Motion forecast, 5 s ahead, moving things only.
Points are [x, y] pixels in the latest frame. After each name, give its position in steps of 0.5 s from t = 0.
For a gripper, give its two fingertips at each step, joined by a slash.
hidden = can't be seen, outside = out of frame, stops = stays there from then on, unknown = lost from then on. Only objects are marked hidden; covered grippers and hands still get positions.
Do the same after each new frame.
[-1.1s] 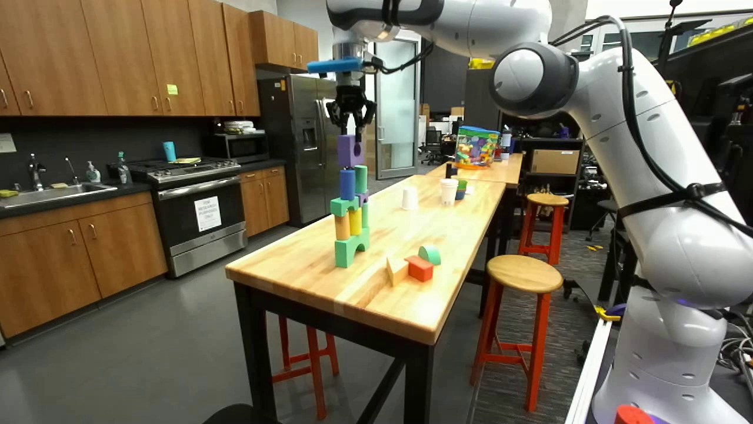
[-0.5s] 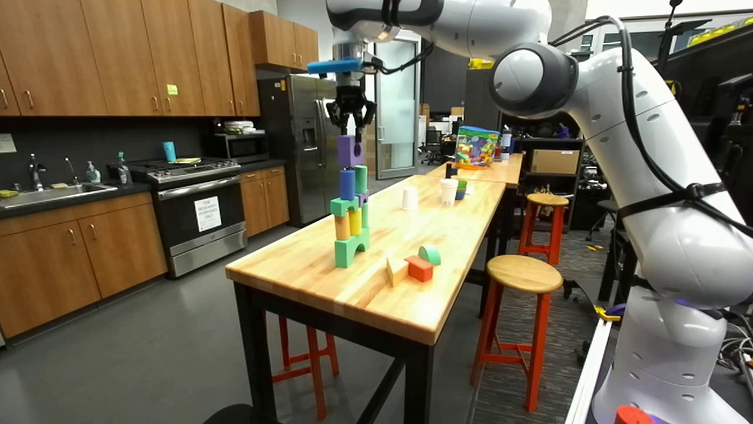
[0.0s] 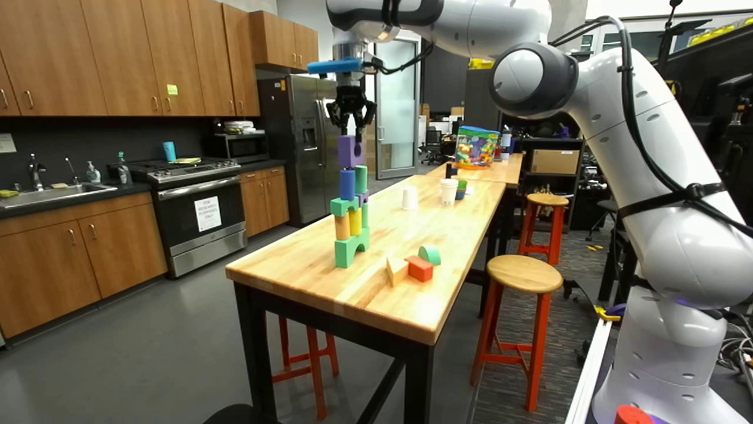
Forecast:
gripper: [358, 143]/[346, 142] [360, 142]/[348, 142] [360, 142]/[348, 142] [360, 143]/[348, 142] [360, 143]/[348, 143] [361, 144]/[347, 144] [364, 143]/[344, 142] [367, 130]/[339, 129] [384, 90]/[356, 85] [393, 109]/[375, 103] [372, 125]/[353, 114]

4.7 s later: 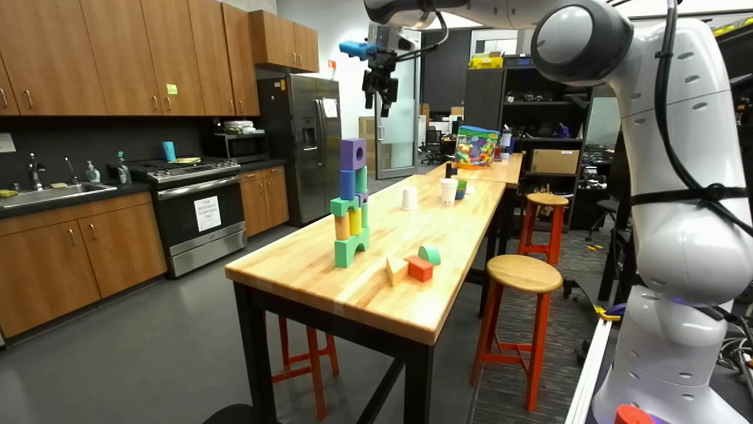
gripper: [385, 117]/[370, 109] [372, 126]/[350, 113] [390, 116]/[360, 101] [403, 120]/[370, 109] [409, 122]/[375, 112] [443, 132]/[415, 126] [458, 171]/[446, 172] [459, 174]/[448, 176] [462, 184]/[449, 186] [466, 190]/[451, 191] [465, 191]/[450, 192]

